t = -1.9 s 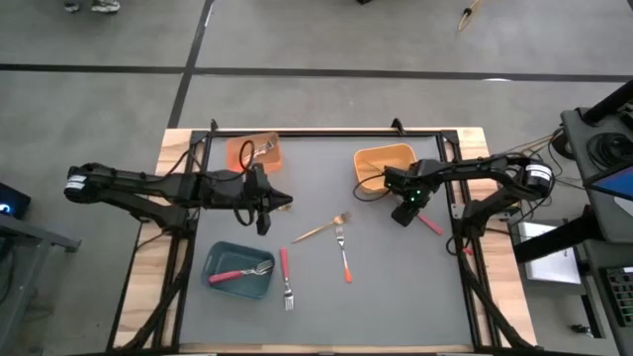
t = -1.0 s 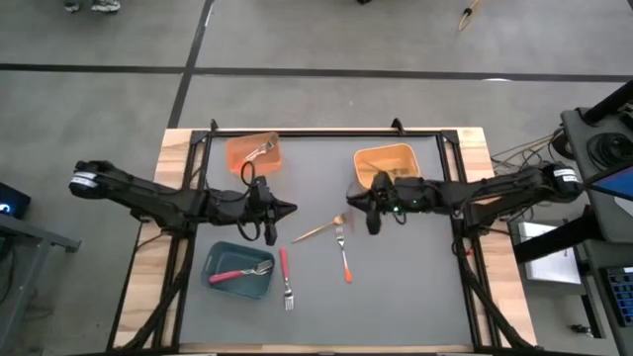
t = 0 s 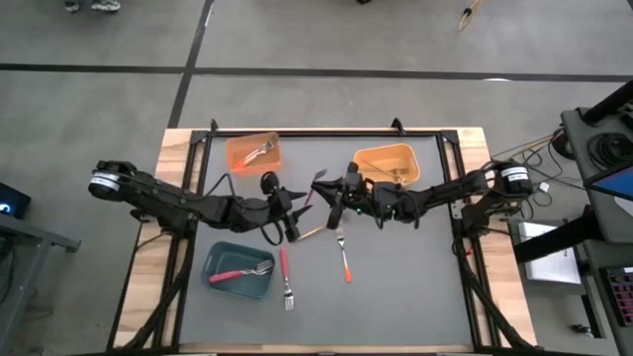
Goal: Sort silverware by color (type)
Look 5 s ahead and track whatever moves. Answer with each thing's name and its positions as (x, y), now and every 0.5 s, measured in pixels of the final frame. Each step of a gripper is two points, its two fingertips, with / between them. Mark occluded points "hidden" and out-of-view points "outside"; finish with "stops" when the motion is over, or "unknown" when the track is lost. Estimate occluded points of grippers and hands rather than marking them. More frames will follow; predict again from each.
pink-handled fork: (313, 191) (311, 198) (310, 205) (307, 212) (302, 220) (301, 221) (302, 220) (303, 220) (309, 221) (316, 213) (319, 207)
robot's left gripper: (307, 195)/(312, 205) (305, 183)/(307, 186) (313, 193)/(313, 194) (302, 224)/(302, 225) (299, 230)/(299, 231) (299, 230)/(300, 231) (304, 227)/(304, 228) (304, 226)/(304, 227) (304, 221)/(305, 230) (302, 204)/(306, 215) (323, 202)/(327, 213)
robot's right gripper: (312, 184)/(312, 184) (304, 177)/(304, 176) (303, 177)/(304, 171) (326, 216)/(324, 207) (324, 213)/(324, 202) (320, 210)/(320, 200) (320, 209)/(320, 199) (319, 203)/(319, 203) (322, 203)/(322, 202) (333, 195)/(333, 195) (341, 196)/(341, 196)

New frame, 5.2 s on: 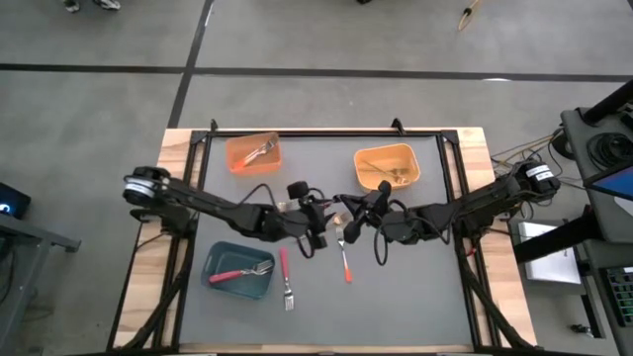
pink-handled fork: (319, 207) (319, 208) (314, 212) (273, 230) (236, 252) (225, 268) (230, 274) (234, 274) (235, 273) (237, 274) (241, 275)
robot's left gripper: (331, 200)/(335, 211) (332, 198)/(334, 203) (333, 207)/(333, 208) (304, 234)/(304, 236) (243, 261)/(243, 262) (236, 274)/(236, 275) (241, 276)/(241, 277) (243, 274)/(243, 275) (244, 273)/(244, 275) stops
robot's right gripper: (341, 196)/(341, 196) (342, 196)/(342, 196) (338, 201)/(340, 198) (335, 211)/(341, 201) stops

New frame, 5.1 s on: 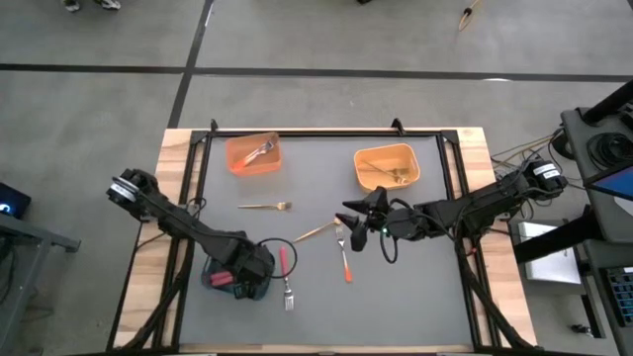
gold fork: (322, 227) (322, 227) (322, 227) (322, 227) (322, 227) (322, 227) (322, 227) (322, 226) (322, 226) (322, 226) (322, 211)
robot's left gripper: (244, 267)/(245, 273) (277, 239)/(278, 245) (293, 232)/(295, 239) (316, 228)/(317, 234) (328, 234)/(329, 239) (327, 224)/(327, 229) (322, 223)/(323, 228) (320, 222)/(323, 230) (321, 225)/(322, 228) (321, 225)/(321, 226) (320, 211)/(320, 211)
robot's right gripper: (336, 214)/(342, 204) (326, 226)/(332, 217) (360, 227)/(366, 216) (378, 227)/(383, 215) (370, 234)/(374, 222) (364, 235)/(369, 223) (360, 232)/(365, 221) (358, 231)/(363, 220) (357, 231)/(362, 221) (357, 230)/(363, 219) (357, 224)/(364, 216)

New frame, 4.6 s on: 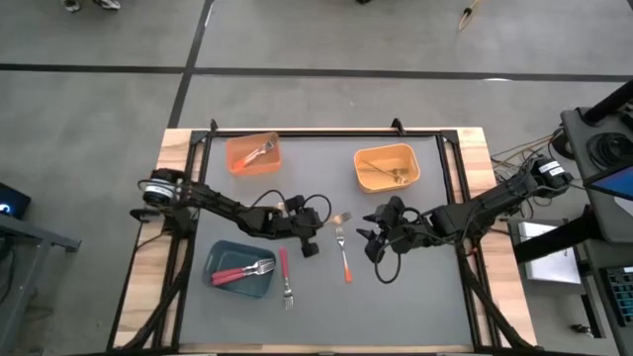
gold fork: (322, 226) (321, 208) (330, 214) (342, 214) (343, 211) (340, 219) (337, 228) (333, 236) (331, 234) (330, 231) (326, 225)
robot's left gripper: (322, 224)/(322, 224) (320, 208)/(320, 208) (329, 213)/(329, 214) (340, 214)/(340, 215) (341, 212)/(341, 212) (340, 223)/(341, 226) (340, 242)/(340, 250) (334, 242)/(334, 250) (335, 238)/(336, 245) (336, 234)/(336, 234) (336, 226)/(336, 226)
robot's right gripper: (357, 230)/(363, 219) (354, 224)/(361, 216) (349, 207)/(356, 201) (351, 202)/(359, 196) (355, 198)/(356, 197) (351, 213)/(352, 213) (348, 219)/(348, 218) (337, 231)/(337, 231) (327, 236)/(327, 236) (327, 230)/(327, 229) (325, 229)/(327, 215)

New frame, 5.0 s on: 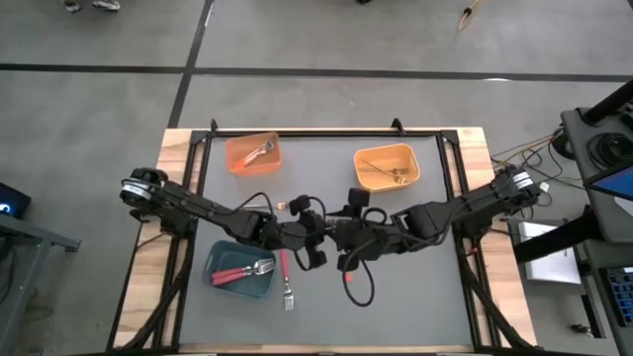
gold fork: (326, 225) (323, 219) (320, 215) (321, 216) (322, 218) (325, 221) (343, 223) (349, 223) stops
robot's left gripper: (336, 226)/(336, 226) (331, 212)/(331, 212) (329, 209)/(329, 209) (329, 216)/(329, 216) (329, 216)/(329, 216) (329, 217)/(330, 218) (323, 224)/(324, 230) (334, 219)/(337, 231) (341, 215)/(345, 227) (342, 217)/(343, 217) (340, 211)/(340, 212)
robot's right gripper: (325, 229)/(327, 215) (337, 214)/(342, 200) (326, 221)/(335, 210) (324, 216)/(332, 207) (322, 213)/(328, 205) (320, 214)/(320, 214) (340, 222)/(340, 221) (344, 223)/(344, 223) (344, 221)/(345, 220) (344, 220)/(345, 220) (341, 220)/(343, 215)

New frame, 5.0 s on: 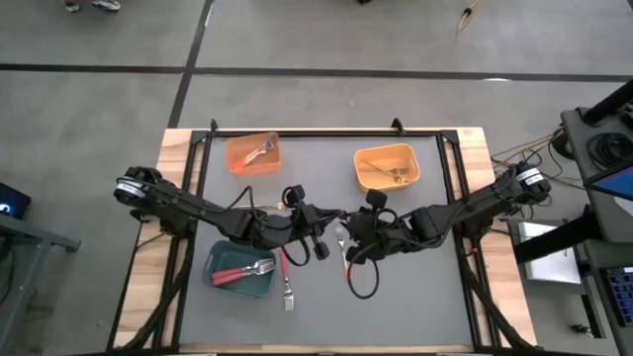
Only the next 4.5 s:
gold fork: (347, 220) (345, 214) (345, 211) (349, 208) (361, 184) (376, 158) (379, 161) (375, 166) (370, 173) (367, 184)
robot's left gripper: (340, 211)/(340, 212) (334, 201)/(335, 201) (334, 202)/(334, 202) (330, 208)/(333, 213) (314, 199)/(318, 210) (301, 174)/(306, 184) (293, 164)/(300, 174) (298, 198)/(303, 208) (300, 203)/(305, 213) (300, 197)/(304, 208)
robot's right gripper: (341, 220)/(343, 215) (343, 209)/(347, 201) (343, 206)/(343, 205) (344, 211)/(344, 211) (357, 190)/(357, 190) (375, 157)/(375, 157) (384, 158)/(384, 157) (375, 159)/(375, 159) (358, 174)/(358, 173) (356, 175)/(356, 174)

